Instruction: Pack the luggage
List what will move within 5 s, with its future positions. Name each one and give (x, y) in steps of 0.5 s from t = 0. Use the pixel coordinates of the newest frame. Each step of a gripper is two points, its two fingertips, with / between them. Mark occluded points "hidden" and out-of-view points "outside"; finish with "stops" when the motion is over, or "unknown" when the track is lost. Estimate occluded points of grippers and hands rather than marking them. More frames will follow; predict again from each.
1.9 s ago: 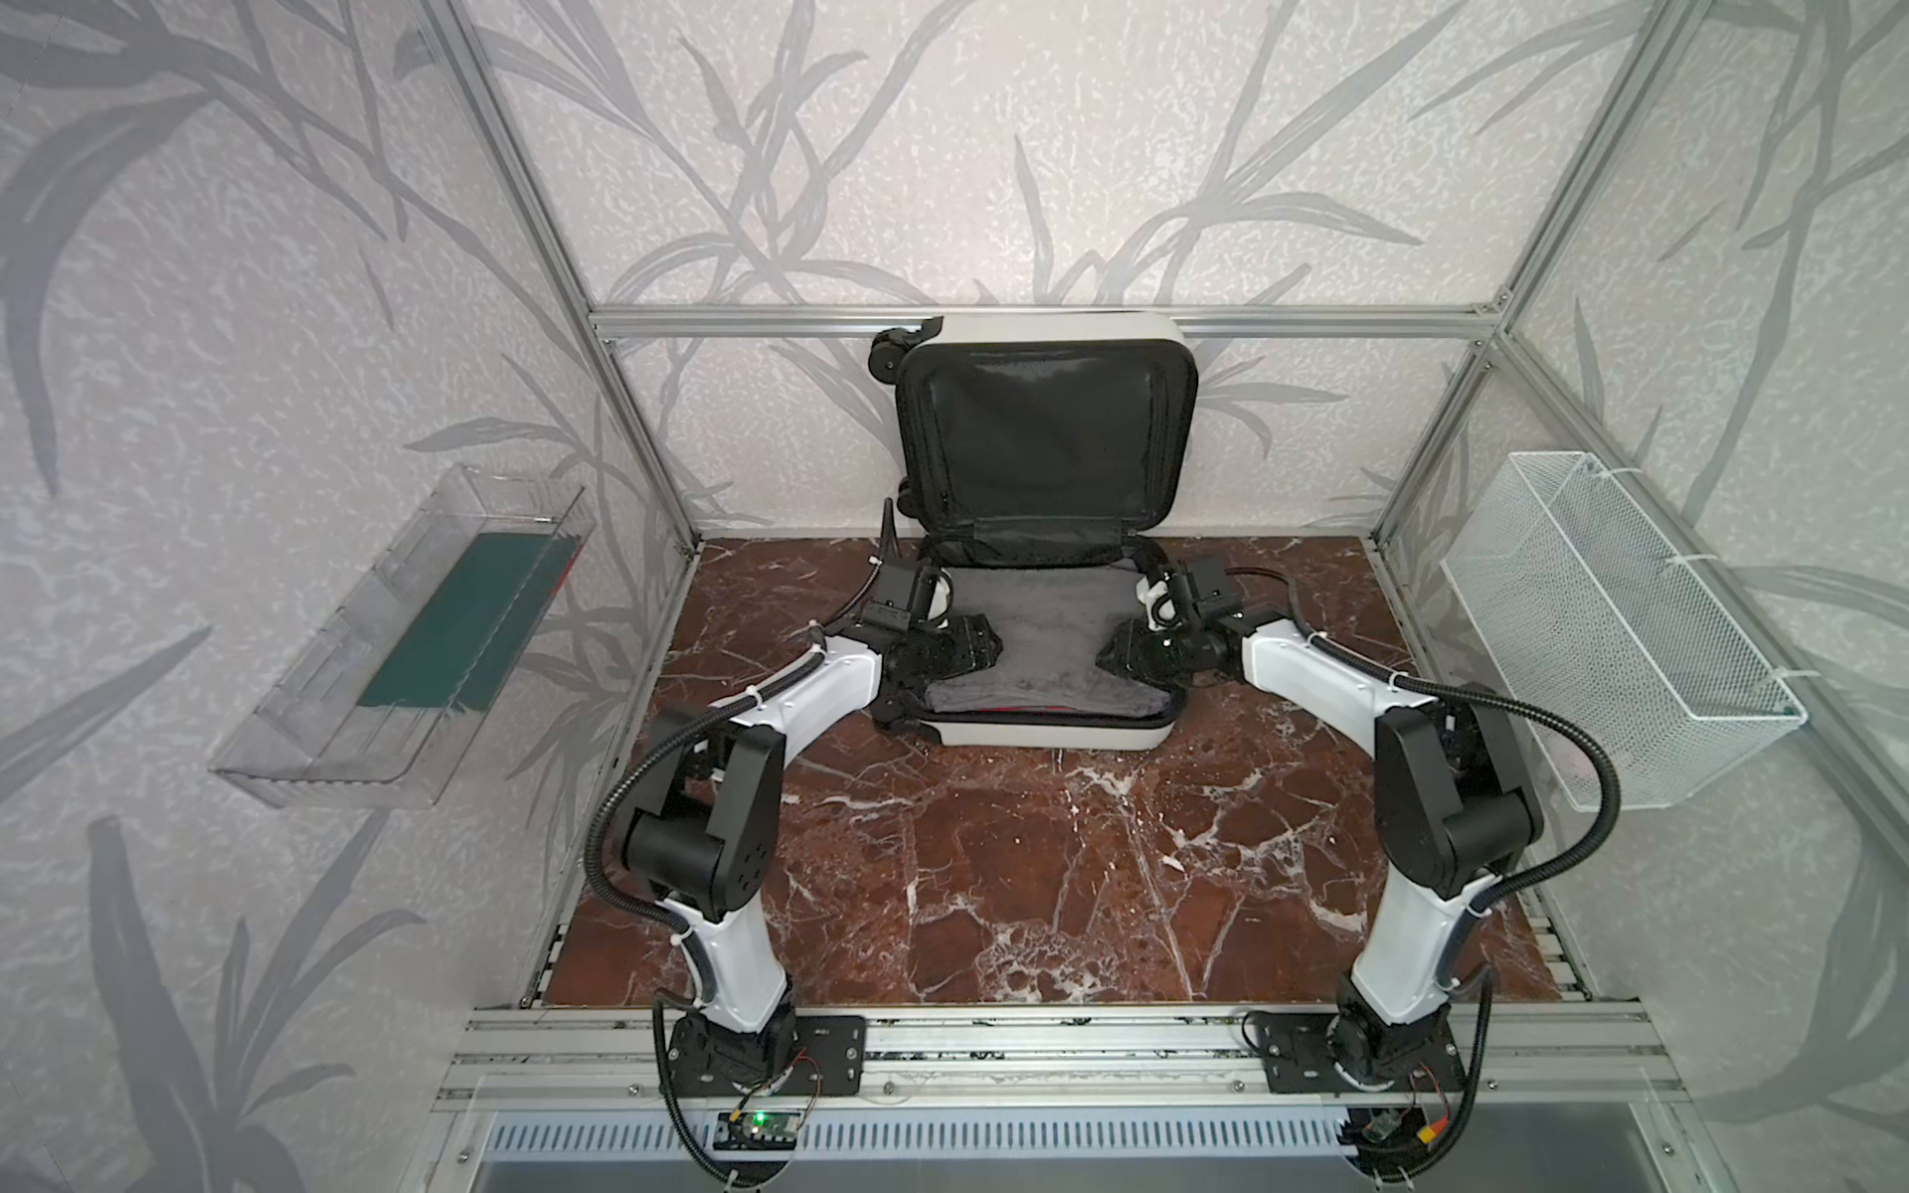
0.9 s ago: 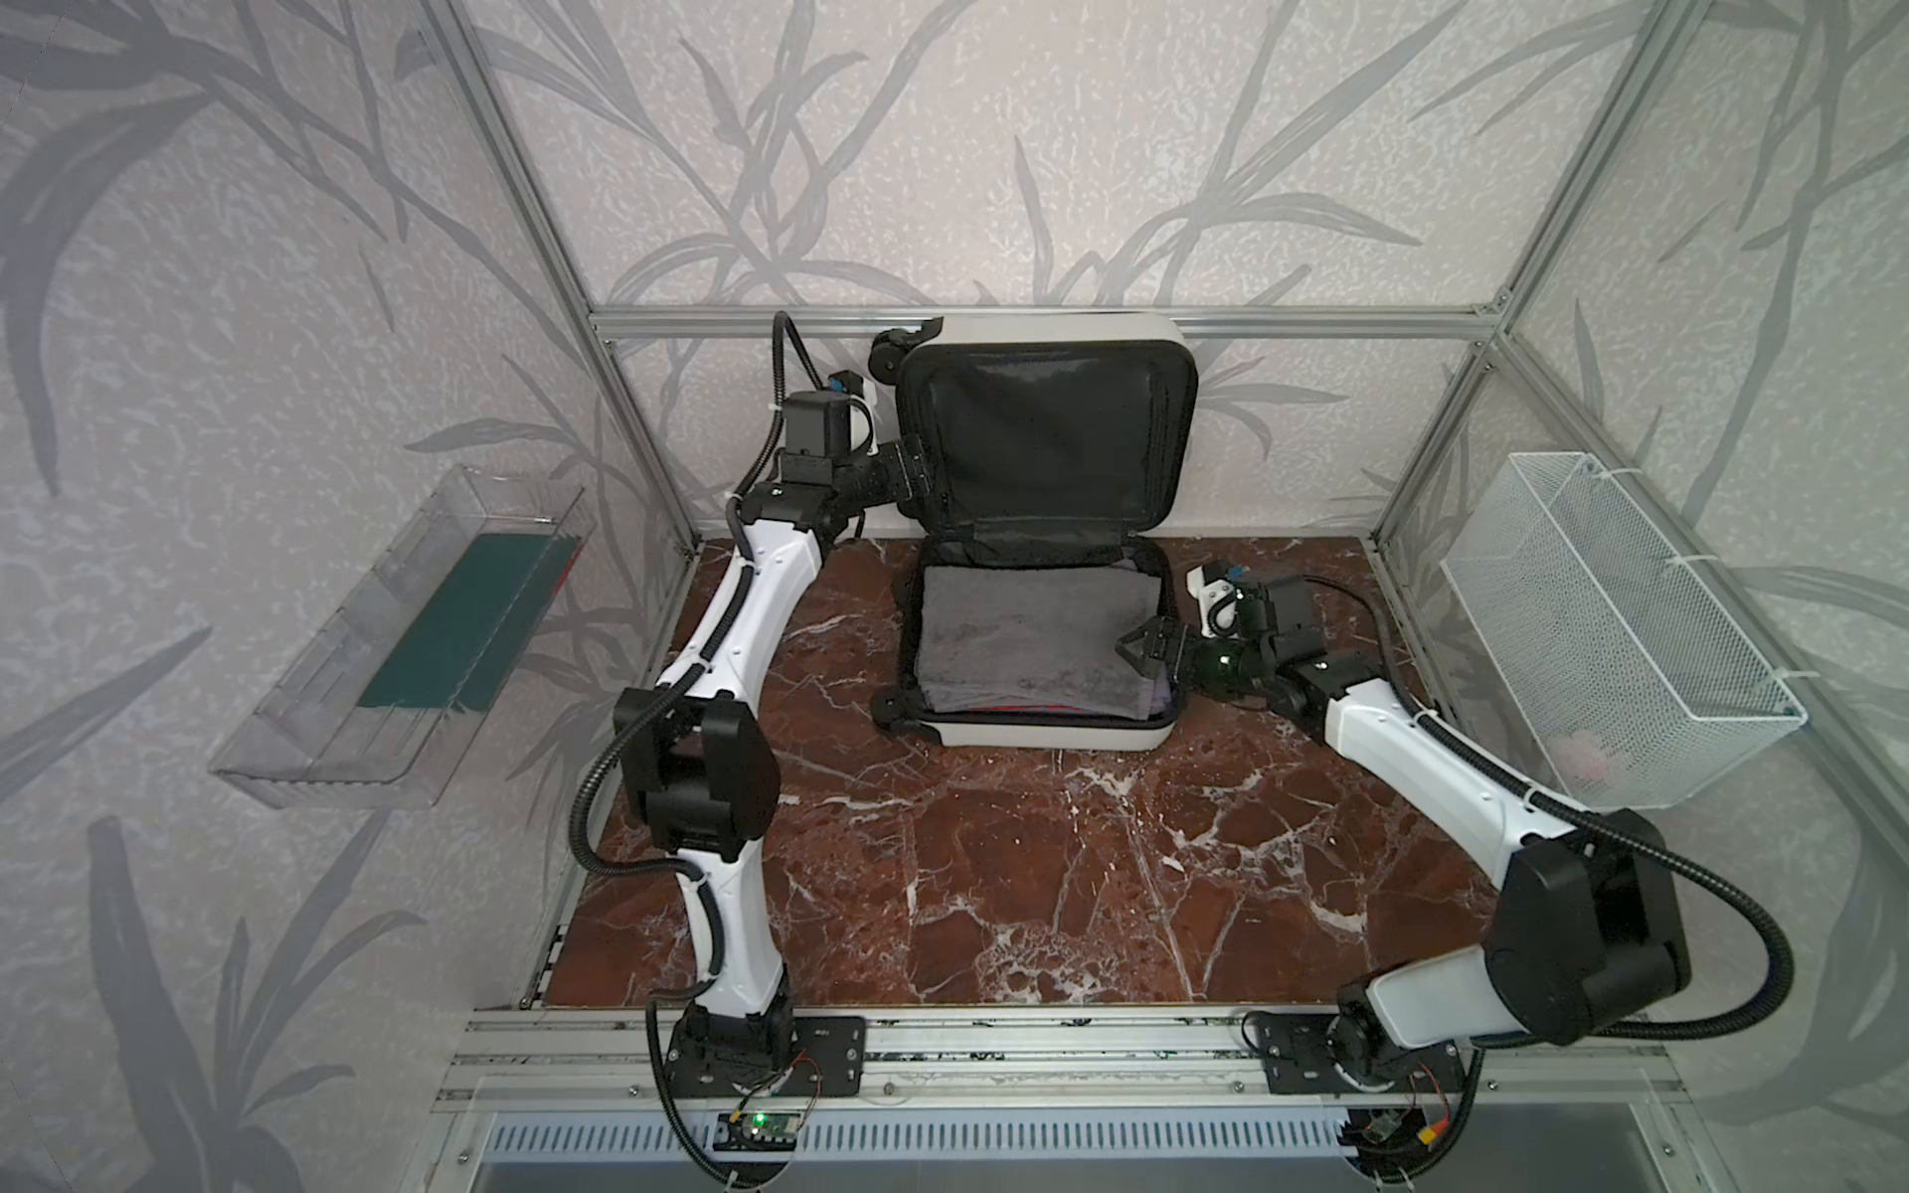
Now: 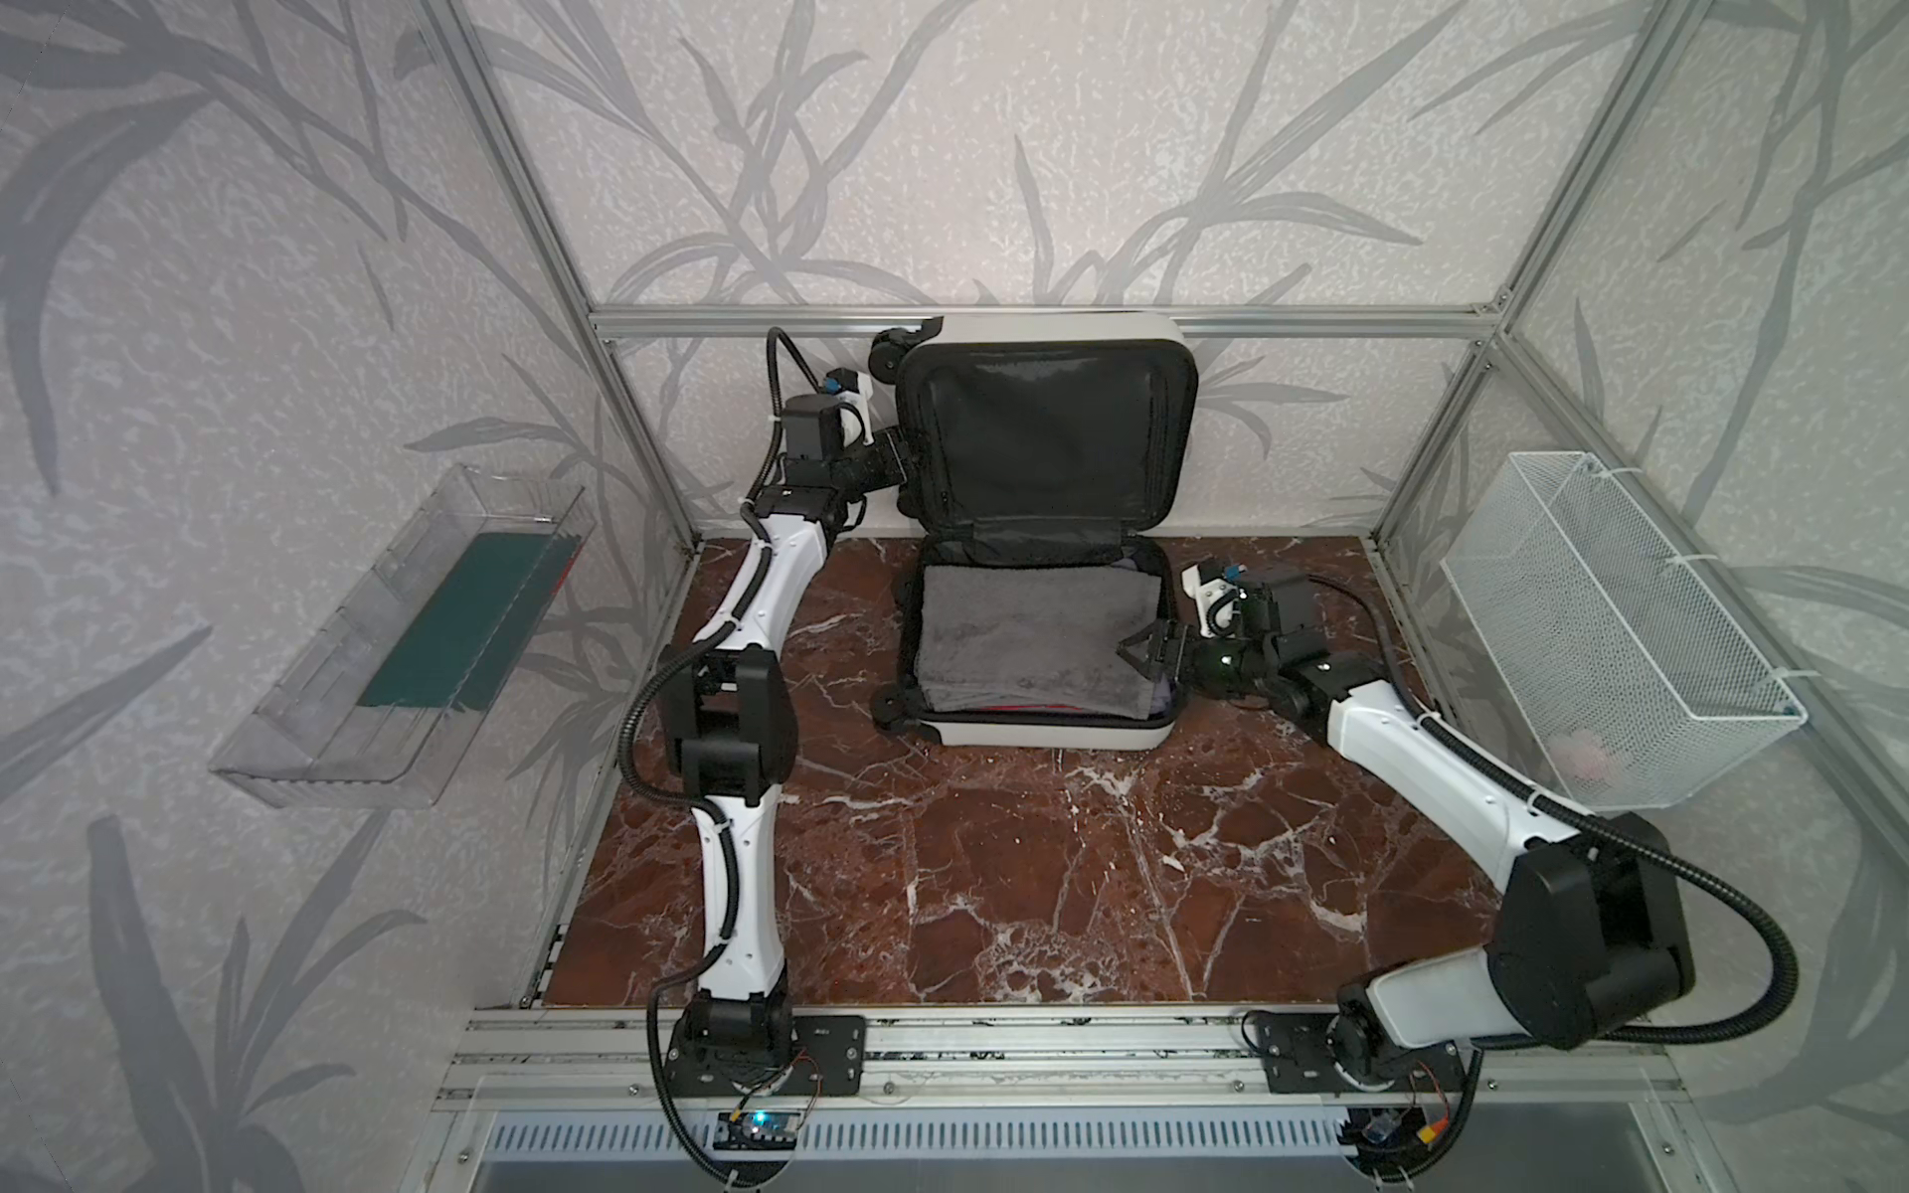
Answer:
white hard-shell suitcase: (1038, 537) (1040, 547) (1040, 581) (1037, 614) (1035, 614) (1039, 617) (1067, 629) (1093, 639) (1098, 641) (1099, 646) (1109, 659)
left gripper: (910, 435)/(916, 474) (900, 463)/(908, 499) (882, 551)/(895, 591) (872, 626)/(889, 666) (889, 596)/(897, 635) (919, 592)/(919, 631) (982, 658)/(982, 696) (1012, 640)/(1006, 681) (991, 541)/(988, 583) (985, 535)/(980, 574) (984, 604)/(978, 644)
right gripper: (1131, 632)/(1127, 665) (1173, 619)/(1168, 655) (1230, 614)/(1221, 653) (1261, 634)/(1249, 671) (1246, 657)/(1237, 692) (1243, 663)/(1236, 696) (1264, 662)/(1255, 696) (1302, 657)/(1291, 695) (1306, 670)/(1294, 707) (1302, 688)/(1293, 721) (1293, 694)/(1290, 724)

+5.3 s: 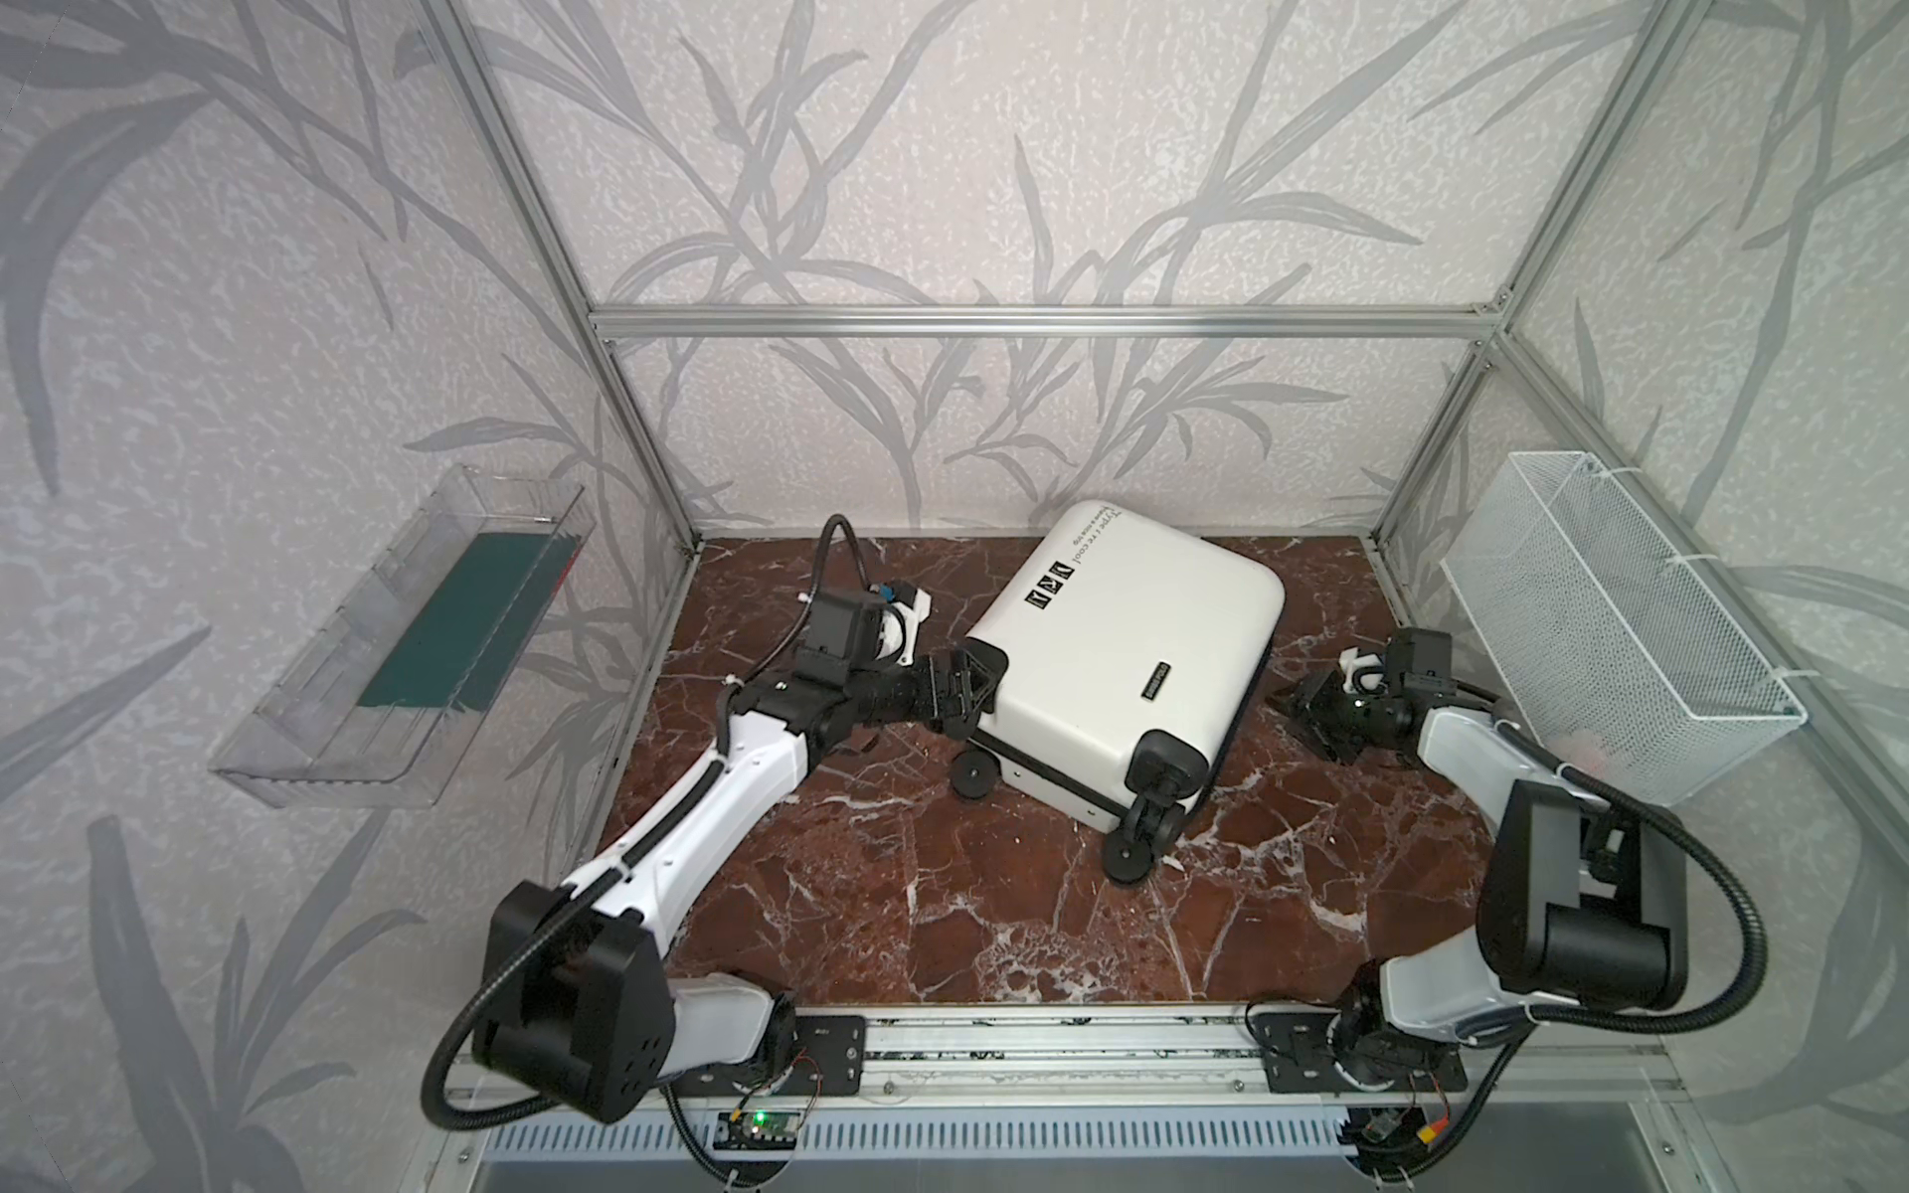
white hard-shell suitcase: (1122, 671) (1076, 657) (1041, 647) stops
left gripper: (978, 665)/(978, 710) (948, 636)/(959, 677) (956, 582)/(982, 615) (962, 534)/(995, 567) (941, 504)/(974, 537) (937, 553)/(965, 588) (921, 616)/(942, 657) (913, 652)/(932, 692) (910, 682)/(925, 724) (912, 716)/(927, 758) (918, 755)/(927, 796)
right gripper: (1277, 689)/(1280, 719) (1220, 626)/(1220, 654) (1172, 632)/(1172, 666) (1146, 676)/(1148, 716) (1128, 689)/(1133, 731) (1129, 690)/(1135, 734) (1155, 684)/(1162, 730) (1172, 694)/(1181, 740) stops

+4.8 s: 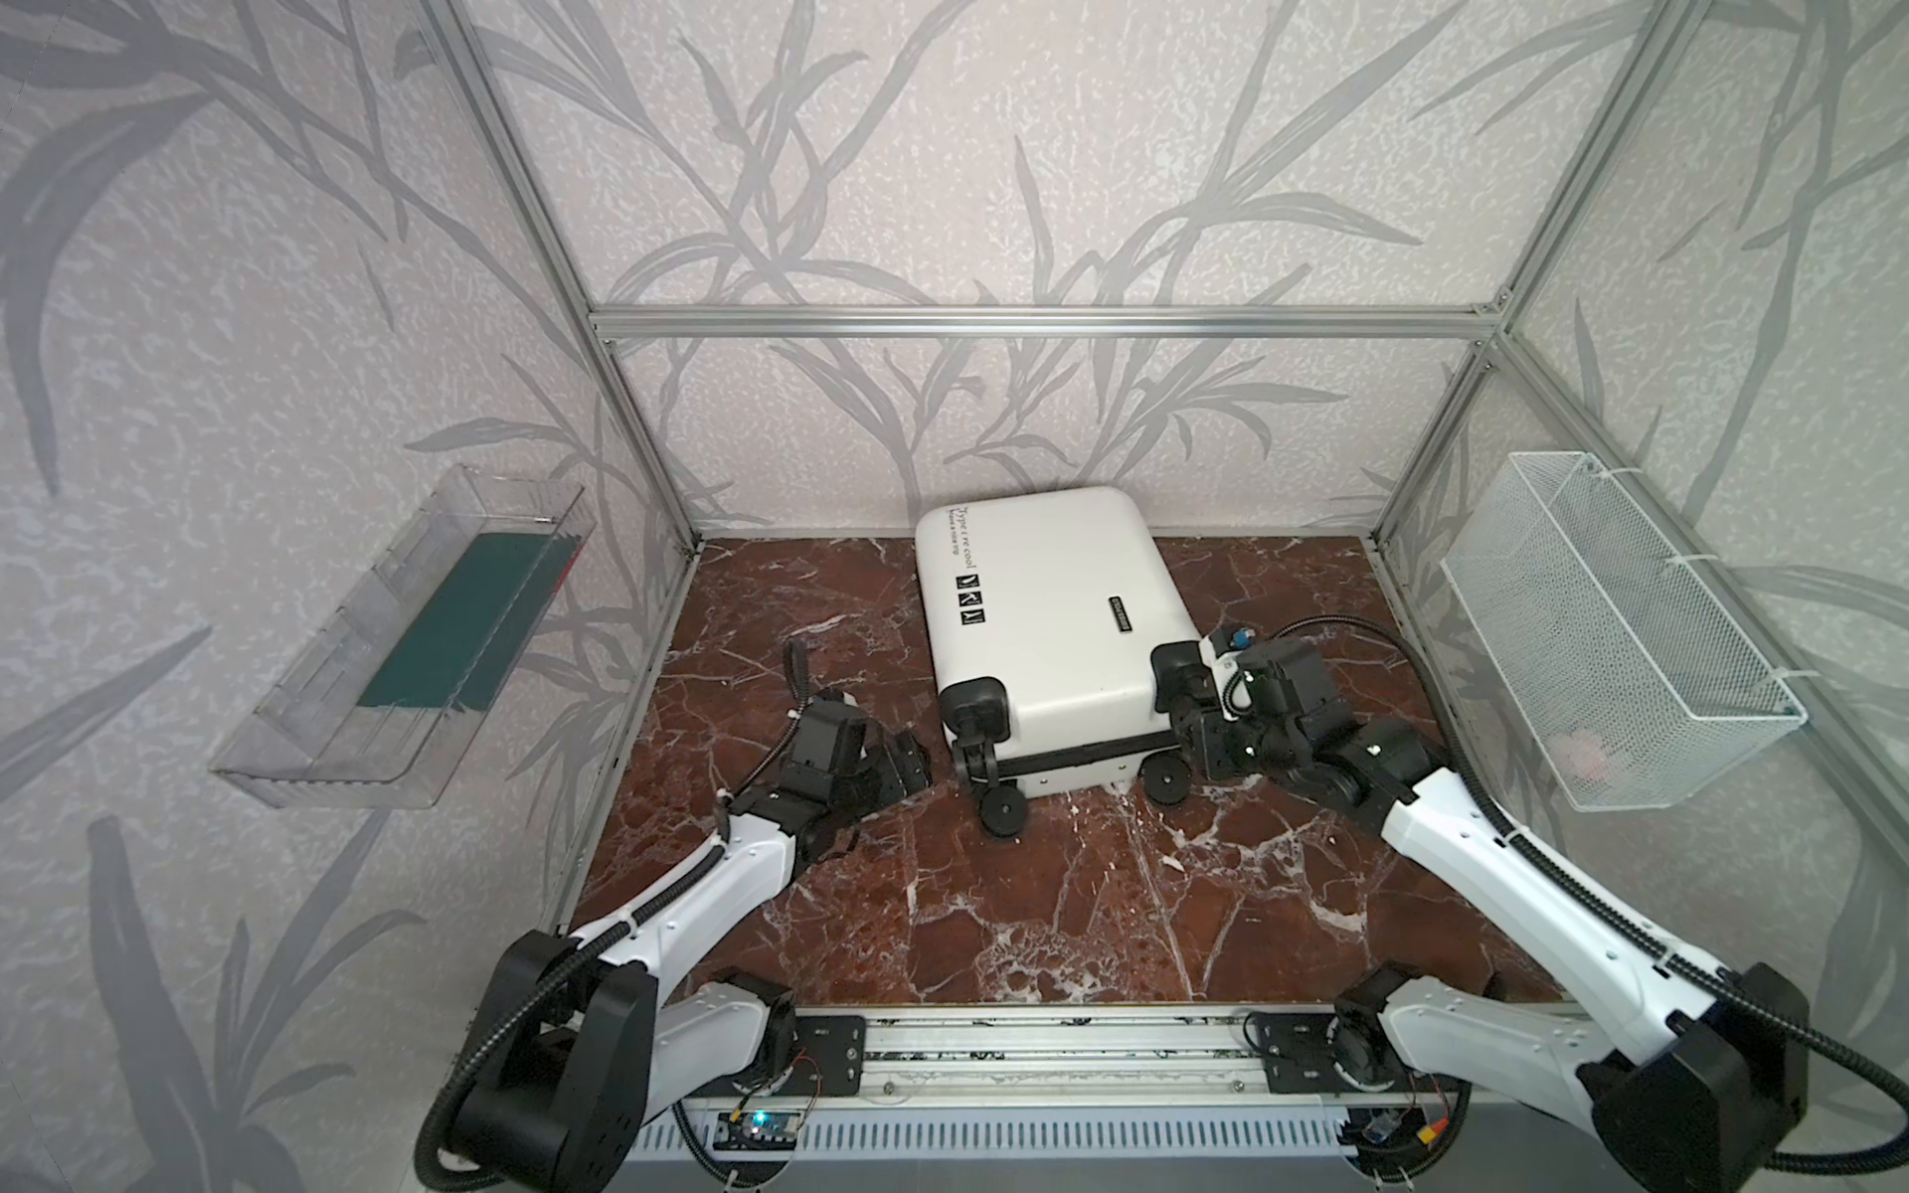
left gripper: (913, 737)/(928, 778) (925, 781)/(925, 823) (947, 795)/(944, 835) (961, 787)/(956, 823) (969, 782)/(963, 812) (967, 784)/(961, 814) (974, 794)/(968, 821) (1002, 801)/(1001, 826) (1051, 794)/(1057, 812) (1120, 782)/(1129, 800) (1148, 772)/(1157, 790)

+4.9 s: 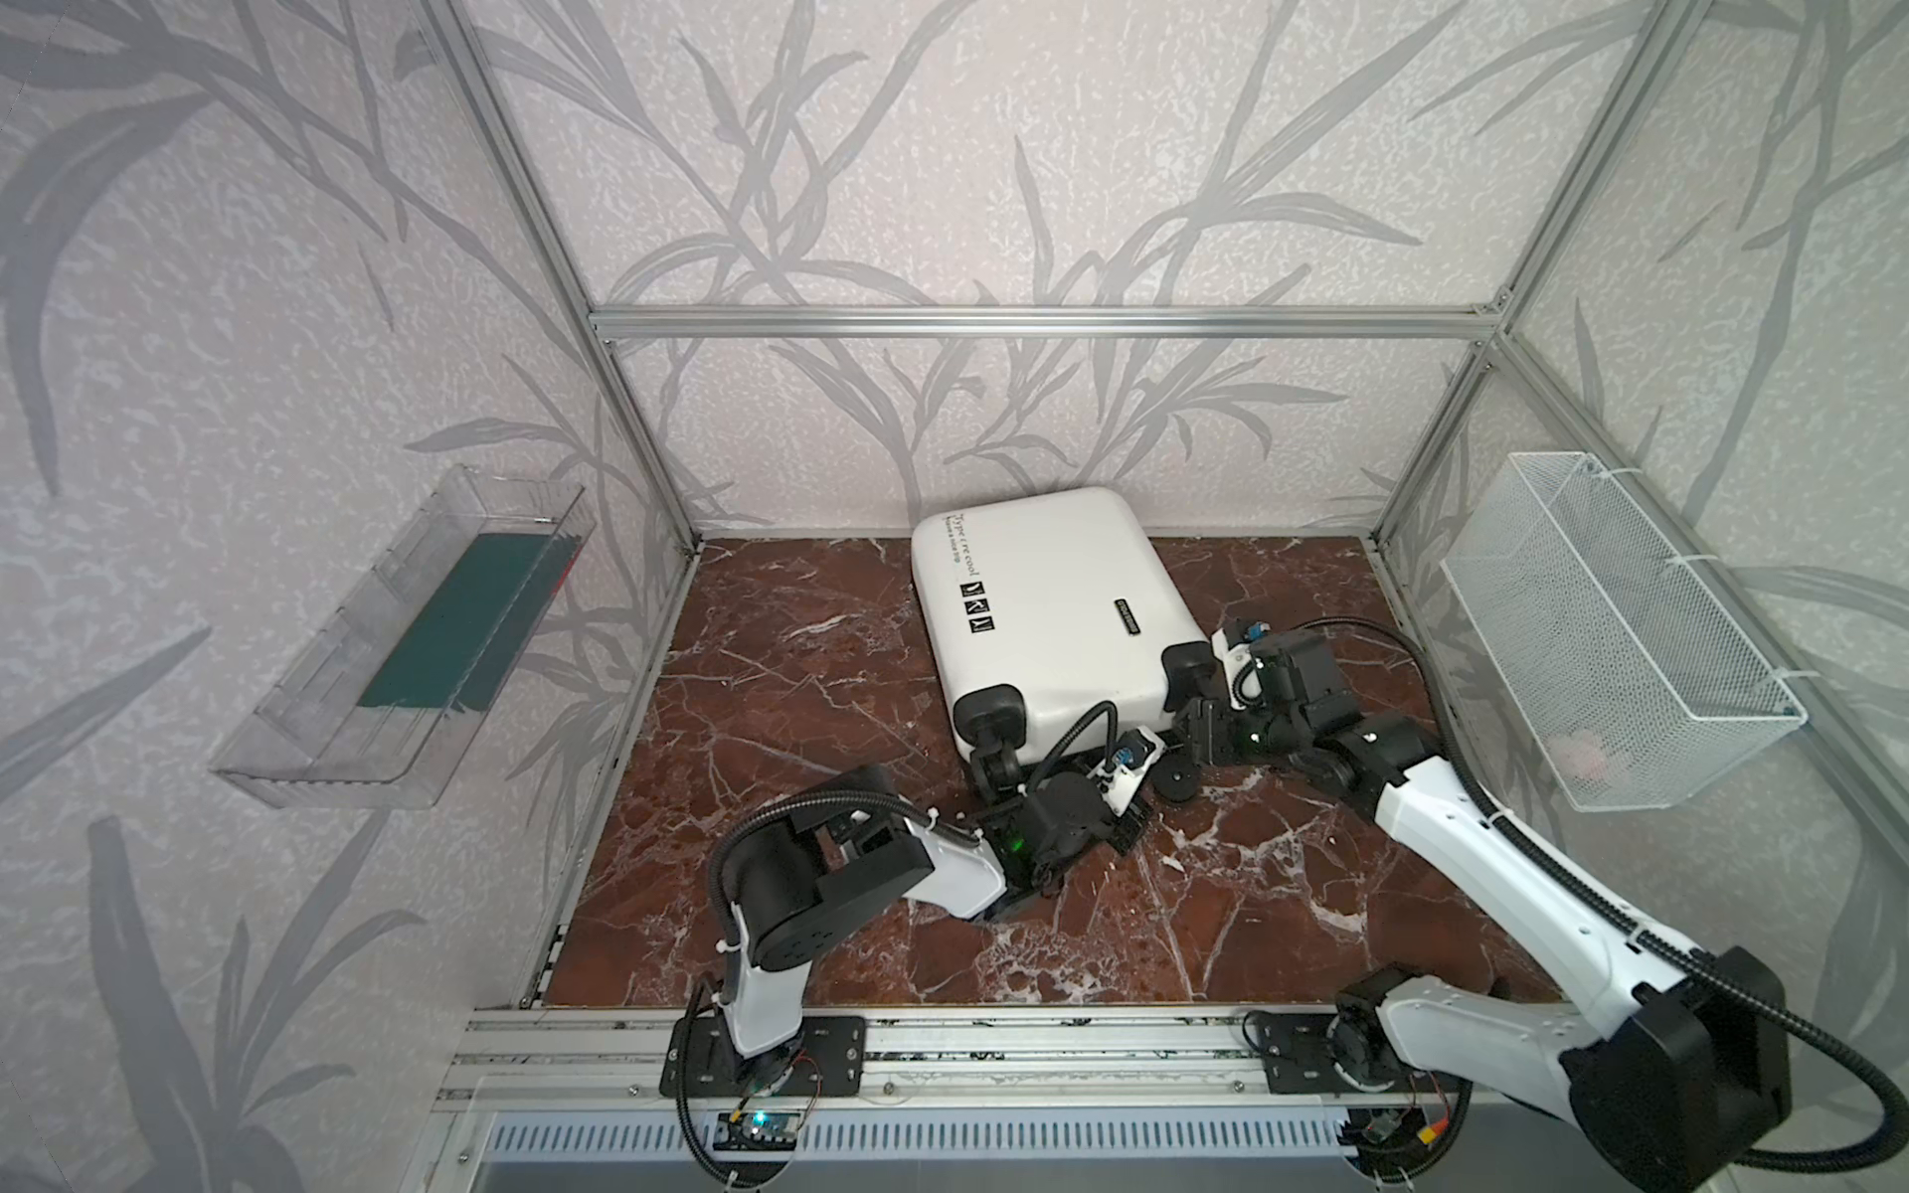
white hard-shell suitcase: (1059, 647) (1059, 647) (1059, 647) (1059, 647) (1045, 647) (1029, 646) stops
left gripper: (1148, 772)/(1157, 790) (1148, 772)/(1157, 790) (1146, 772)/(1155, 790) (1145, 772)/(1154, 790) (1145, 770)/(1157, 788) (1138, 775)/(1150, 790) (1127, 793)/(1139, 808) (1077, 802)/(1095, 823) (1074, 805)/(1089, 829) (1118, 793)/(1136, 820) (1116, 778)/(1136, 802)
right gripper: (1181, 692)/(1193, 740) (1261, 684)/(1260, 717) (1243, 721)/(1243, 749) (1206, 738)/(1206, 765) (1168, 759)/(1170, 783) (1153, 769)/(1156, 792) (1139, 778)/(1145, 799) (1184, 755)/(1178, 781) (1196, 749)/(1196, 781) (1181, 787)/(1184, 820) (1181, 787)/(1184, 820)

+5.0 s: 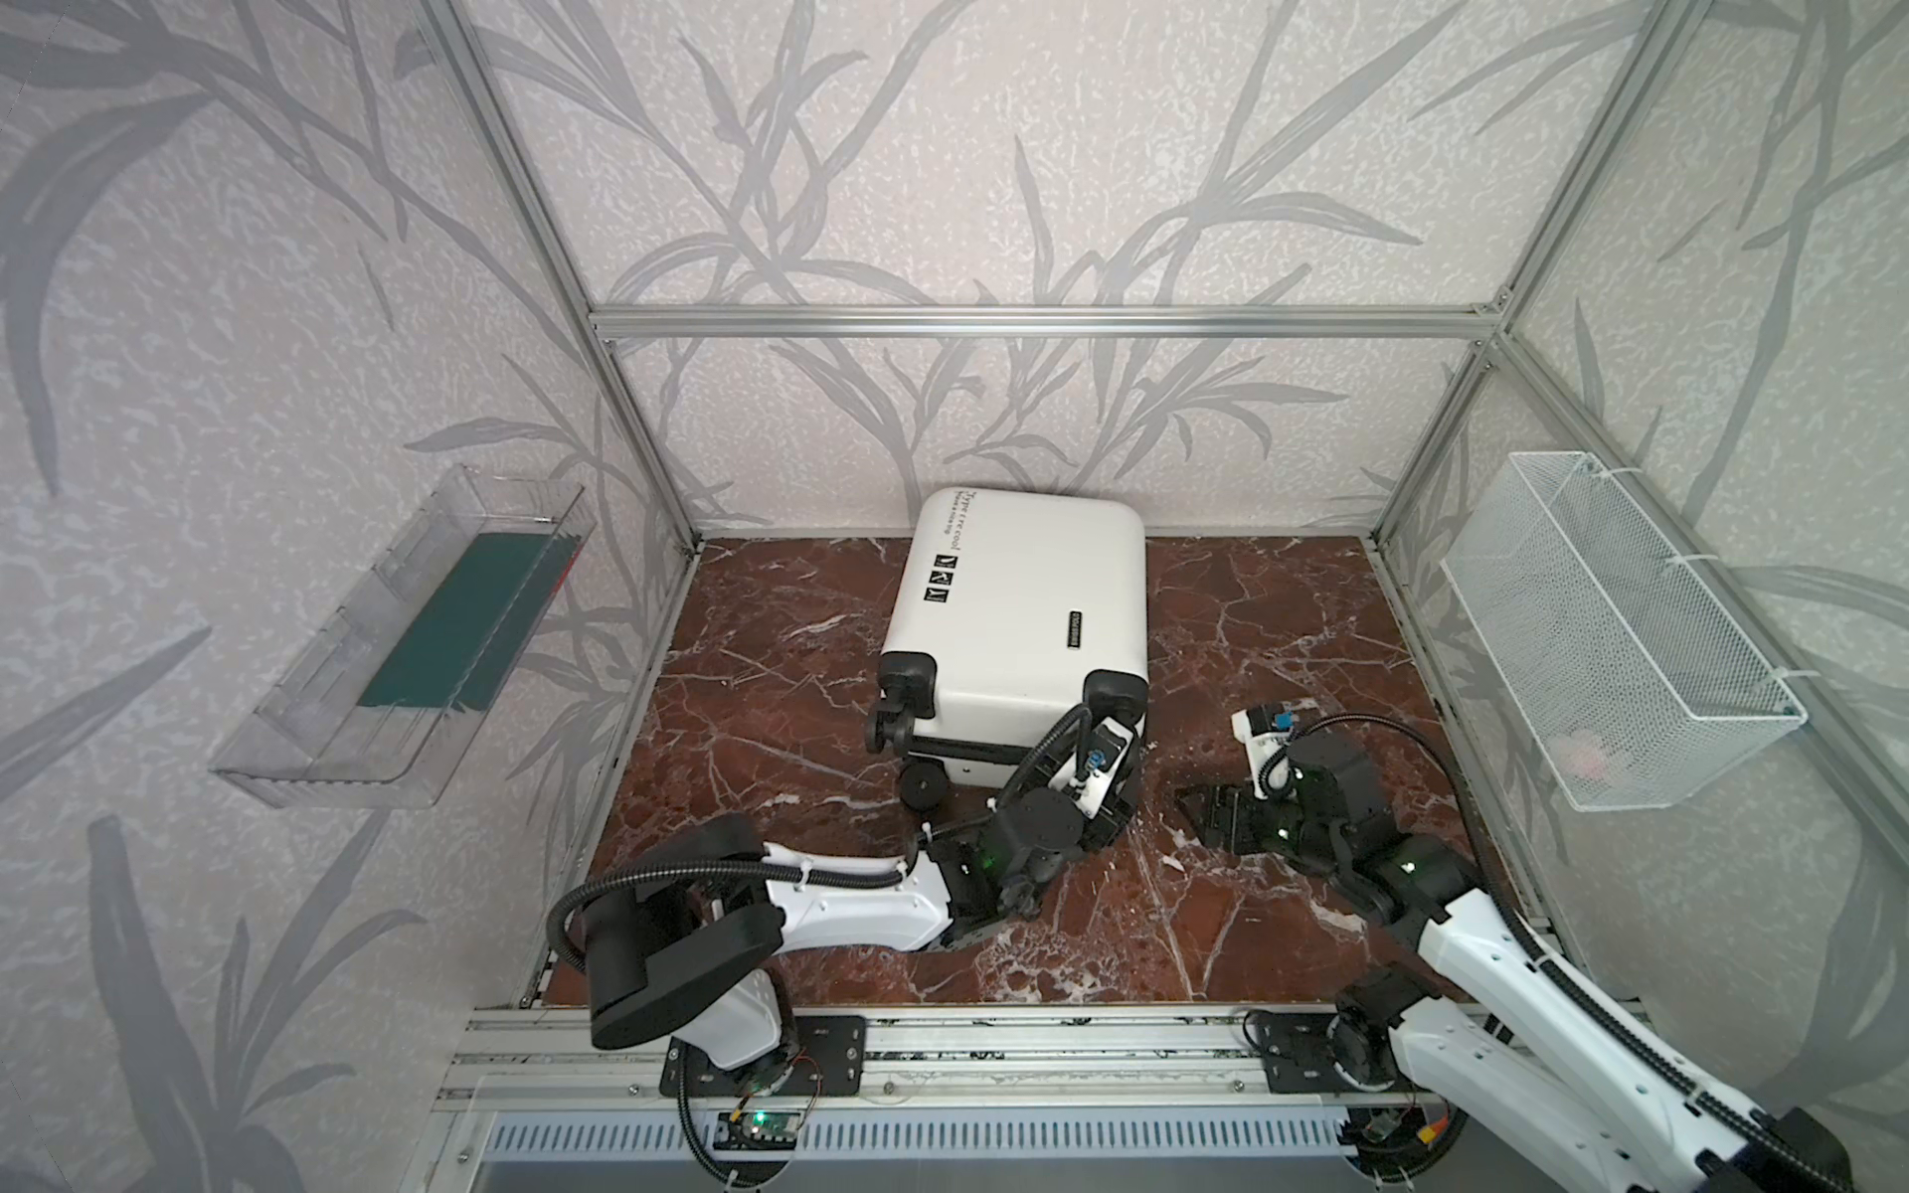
right gripper: (1181, 787)/(1184, 820) (1163, 787)/(1166, 817) (1145, 787)/(1150, 812) (1134, 784)/(1139, 805) (1134, 775)/(1139, 796) (1134, 767)/(1139, 788) (1132, 762)/(1138, 782) (1129, 761)/(1135, 778) (1133, 753)/(1138, 772) (1143, 734)/(1145, 755) (1172, 680)/(1172, 698)

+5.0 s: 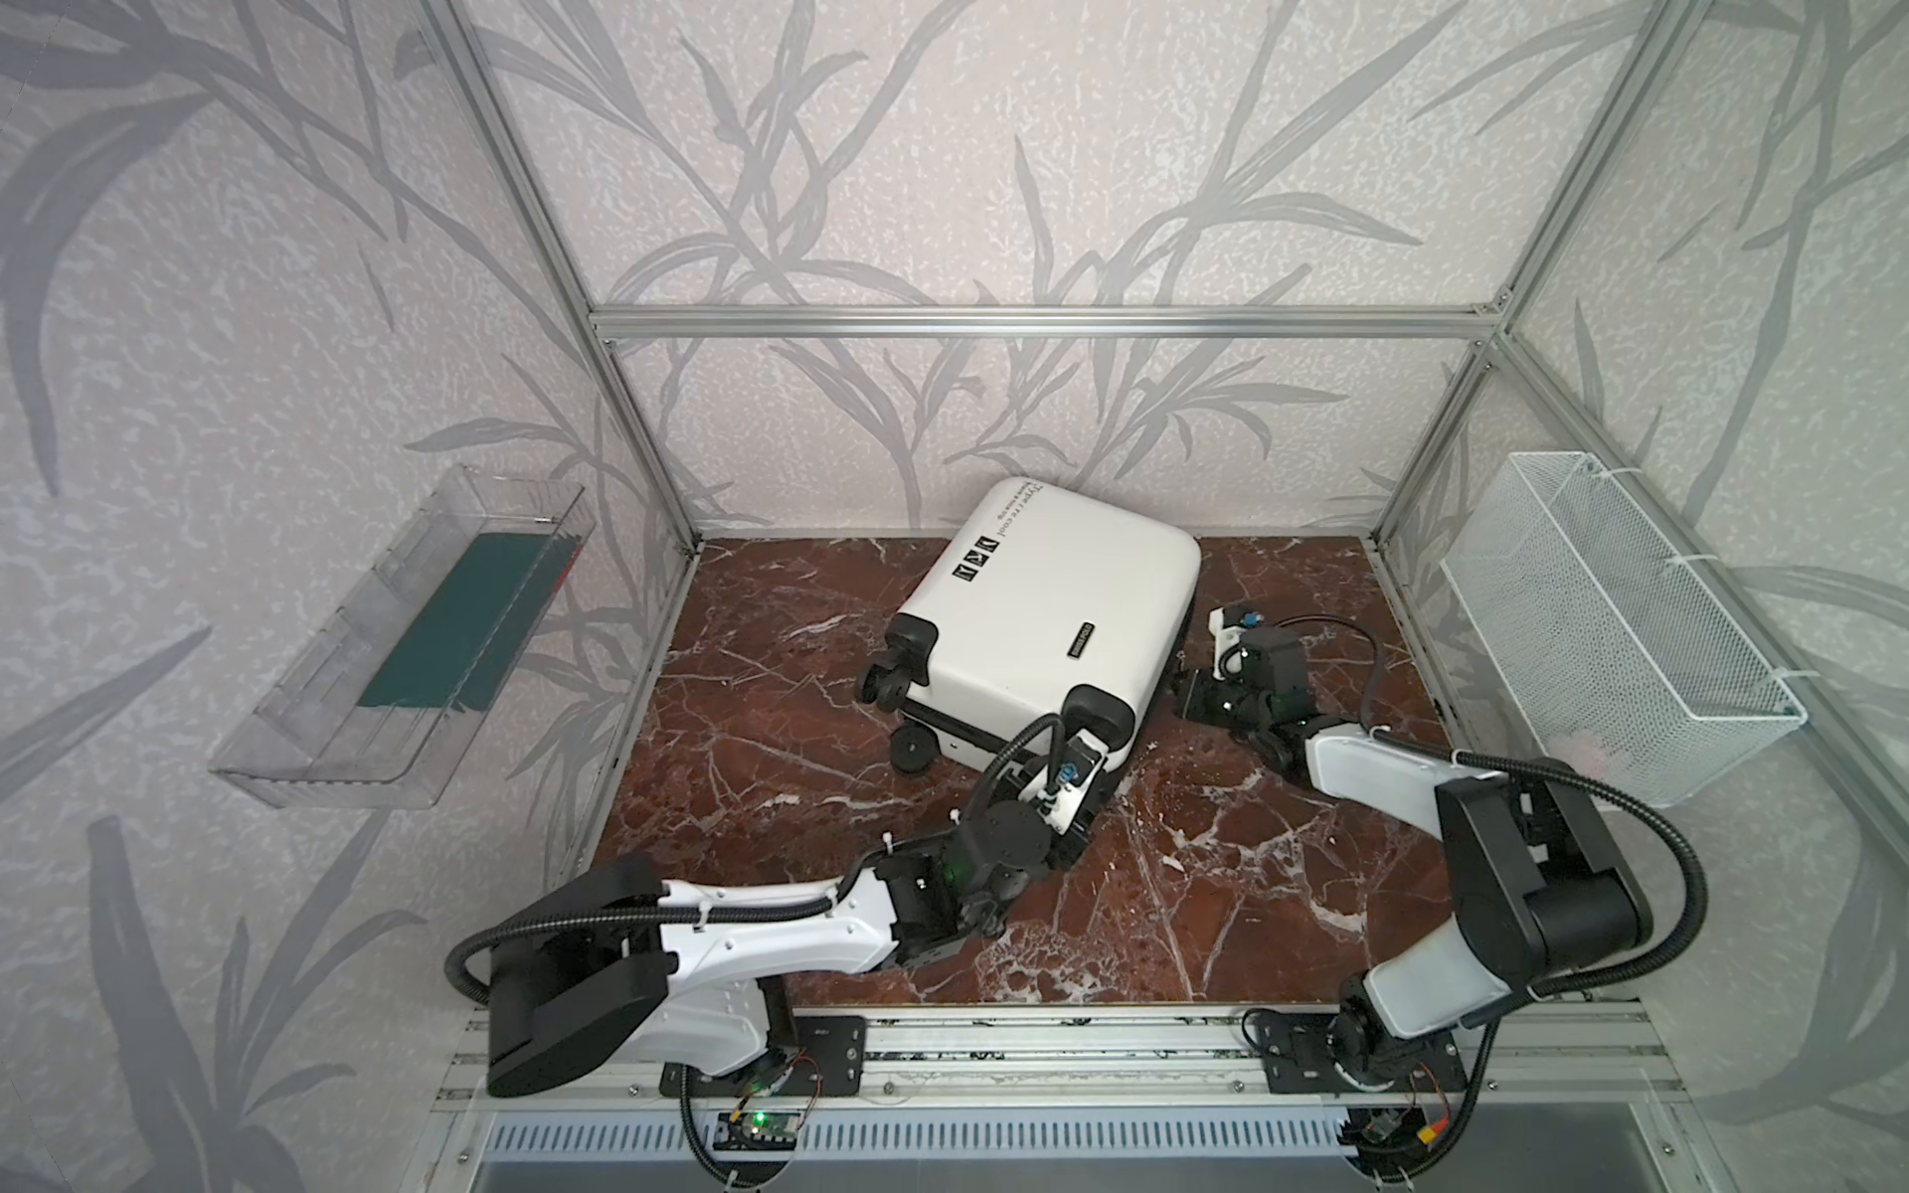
left gripper: (1080, 790)/(1101, 811) (1052, 805)/(1073, 826) (1038, 817)/(1059, 838) (967, 728)/(986, 771) (933, 663)/(950, 717) (955, 635)/(968, 684) (953, 586)/(963, 633) (988, 550)/(990, 599) (1009, 573)/(1005, 623) (997, 623)/(990, 672) (984, 673)/(975, 721)
right gripper: (1172, 680)/(1172, 698) (1200, 648)/(1200, 666) (1229, 644)/(1226, 668) (1210, 558)/(1209, 584) (1199, 520)/(1200, 546) (1199, 551)/(1201, 576) (1167, 616)/(1173, 647) (1167, 639)/(1172, 670) (1177, 609)/(1182, 635) (1171, 571)/(1177, 596) (1165, 533)/(1173, 557)

